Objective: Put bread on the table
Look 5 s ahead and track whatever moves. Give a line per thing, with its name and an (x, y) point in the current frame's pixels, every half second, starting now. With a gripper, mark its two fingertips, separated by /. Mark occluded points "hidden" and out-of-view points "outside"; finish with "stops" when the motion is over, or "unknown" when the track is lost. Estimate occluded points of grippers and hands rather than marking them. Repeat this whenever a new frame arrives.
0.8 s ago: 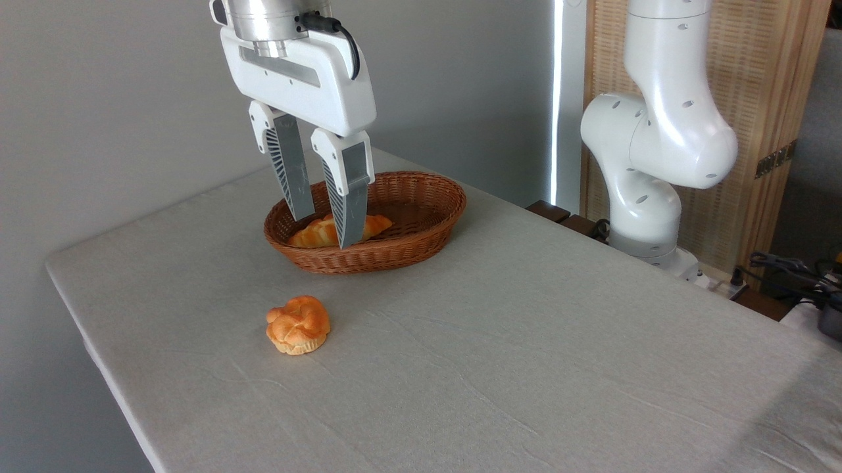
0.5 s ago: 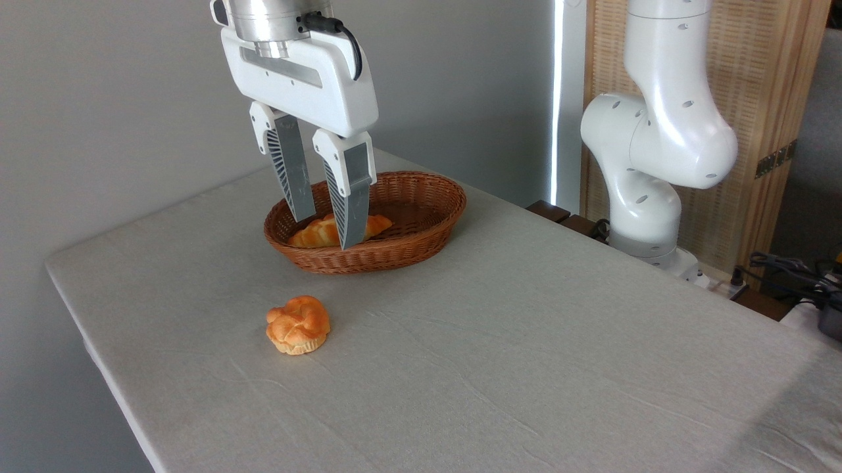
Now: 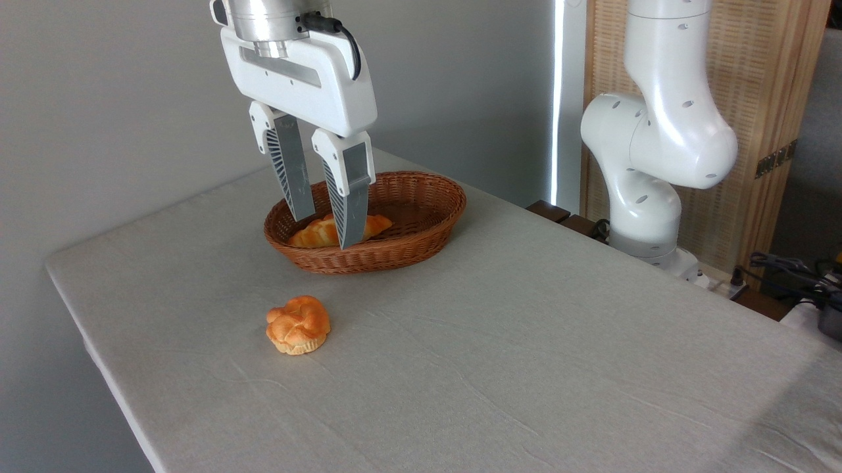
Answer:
long braided bread loaf: (339, 233) (339, 233) (339, 233) (339, 233) (339, 233) (339, 234) (339, 234) (339, 231) (339, 229) (335, 212) (320, 210)
robot gripper: (304, 218)/(351, 247) (293, 204)/(333, 233) (317, 207)/(339, 232) (338, 213)/(348, 234) (350, 226)/(360, 248) (350, 230)/(359, 250) (353, 234)/(359, 246) (352, 228)/(357, 238) (351, 219)/(355, 227) (346, 198)/(351, 206) (332, 192)/(341, 201)

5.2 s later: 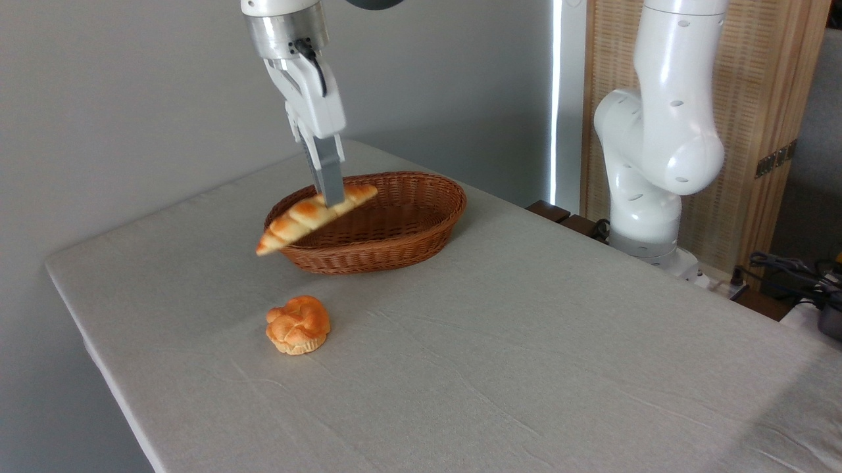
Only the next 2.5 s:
long braided bread loaf: (312, 215) (362, 323) (396, 398) stops
robot gripper: (325, 196)/(335, 205) (372, 293)/(393, 307) (363, 331)/(388, 356) (331, 265)/(368, 295) (304, 213)/(349, 247) (297, 215)/(341, 248)

